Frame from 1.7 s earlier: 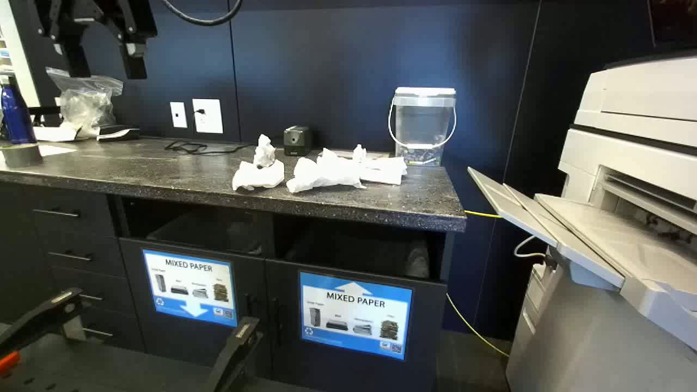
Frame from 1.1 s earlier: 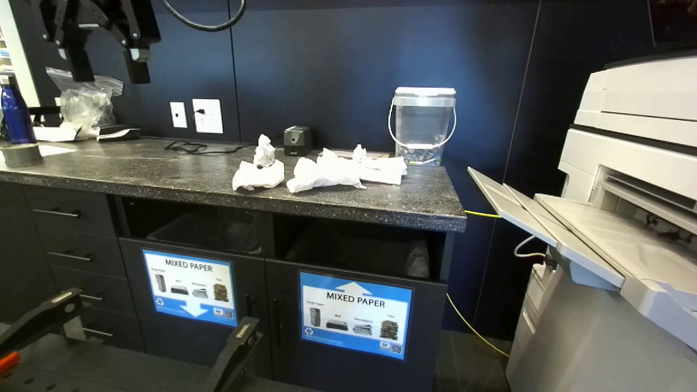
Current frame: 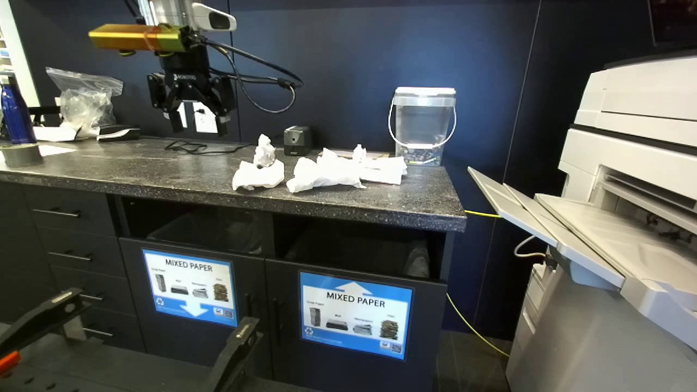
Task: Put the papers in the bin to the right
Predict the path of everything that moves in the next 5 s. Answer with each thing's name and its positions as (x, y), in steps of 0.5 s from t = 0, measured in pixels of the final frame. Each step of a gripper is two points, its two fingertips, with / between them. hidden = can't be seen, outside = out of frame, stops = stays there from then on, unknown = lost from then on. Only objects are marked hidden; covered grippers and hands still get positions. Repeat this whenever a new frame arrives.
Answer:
crumpled white paper: (258, 175) (258, 175) (258, 175) (258, 175) (258, 175) (259, 176) (259, 176) (245, 177) (223, 177) (208, 186) (236, 213)
gripper: (223, 134)/(181, 132) (247, 153)/(211, 150) (253, 161)/(221, 158) (255, 173)/(224, 171) (263, 179)/(233, 179) (266, 186)/(238, 185) (259, 186)/(248, 186) (244, 189)/(238, 189) (220, 189)/(213, 190) (202, 197)/(194, 197) (228, 222)/(221, 221)

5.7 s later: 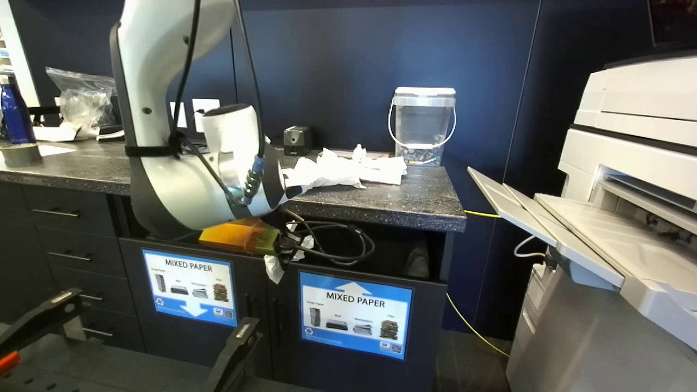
crumpled white paper: (286, 254) (301, 243) (309, 241) (312, 242) (314, 243) hidden hidden hidden hidden hidden hidden
gripper: (284, 267)/(277, 266) (300, 263)/(294, 262) (309, 252)/(303, 250) (308, 250)/(303, 249) (310, 245)/(305, 244) (315, 250)/(296, 248) (323, 249)/(294, 248) (319, 245)/(288, 245) (287, 241)/(252, 242) (275, 179)/(236, 182) (243, 104)/(204, 105)

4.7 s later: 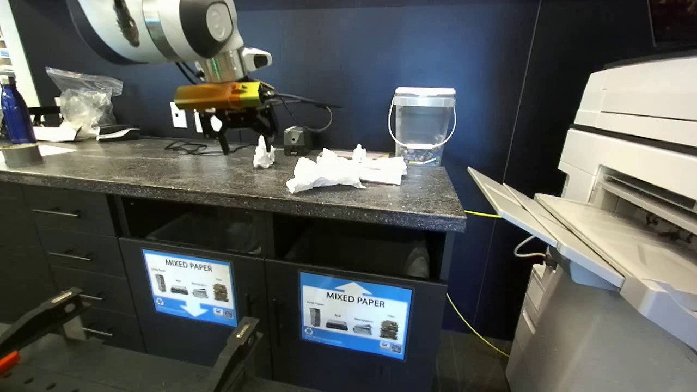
gripper: (268, 150)/(229, 153) (233, 97)/(195, 96) (251, 113)/(217, 114) (270, 122)/(240, 124) (275, 136)/(247, 138) (280, 147)/(253, 149) (283, 153)/(256, 153) (280, 157)/(262, 158) (273, 160)/(269, 160) (271, 162)/(268, 162) (258, 167)/(255, 168)

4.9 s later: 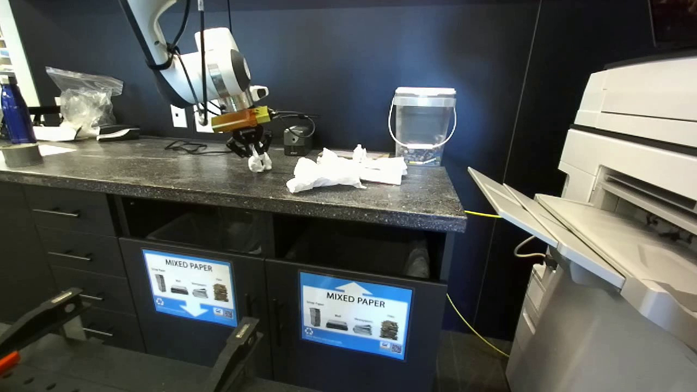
small crumpled white paper ball: (259, 160) (248, 172) (248, 190) (262, 219) (277, 247) (288, 243) (303, 244) (313, 246) (318, 247) stops
gripper: (262, 165)/(259, 165) (250, 175)/(246, 176) (248, 195)/(244, 196) (270, 239)/(265, 239) (280, 245)/(276, 245) (284, 261)/(280, 261) (302, 255)/(298, 254) (312, 247)/(308, 247) (315, 247)/(311, 246) (316, 243)/(312, 242) (322, 247)/(303, 244)

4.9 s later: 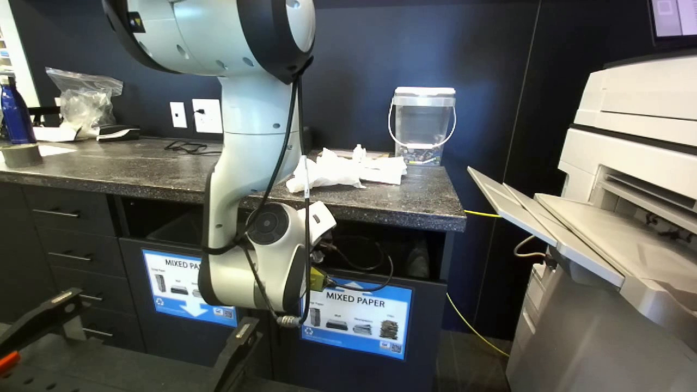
gripper: (321, 246)/(306, 244) (328, 247)/(298, 243) (330, 248)/(299, 246) (309, 244)/(275, 246) (287, 213)/(249, 213) (292, 174)/(257, 170) (289, 151)/(267, 143) (302, 165)/(287, 156) (310, 175)/(299, 165) (319, 188)/(309, 178) (326, 189)/(316, 182)

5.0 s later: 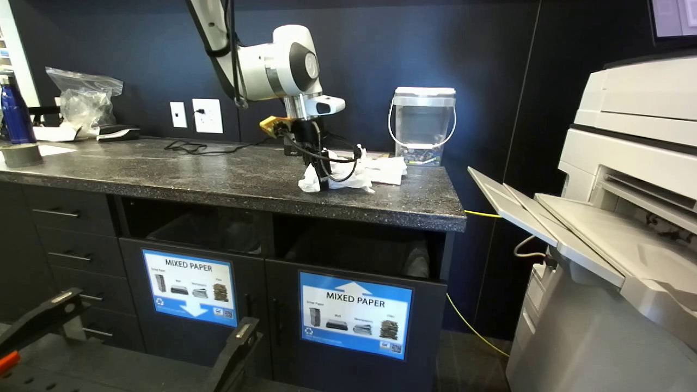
long crumpled white paper: (333, 176) (331, 175) (320, 177) (298, 192) (273, 213) (265, 234) (288, 244) (306, 243) (319, 242) stops
gripper: (326, 189)/(316, 182) (328, 187)/(324, 185) (317, 188)/(312, 187) (293, 204)/(287, 203) (267, 227)/(259, 226) (258, 246)/(250, 245) (280, 260)/(273, 259) (302, 255)/(296, 254) (318, 255)/(312, 253) stops

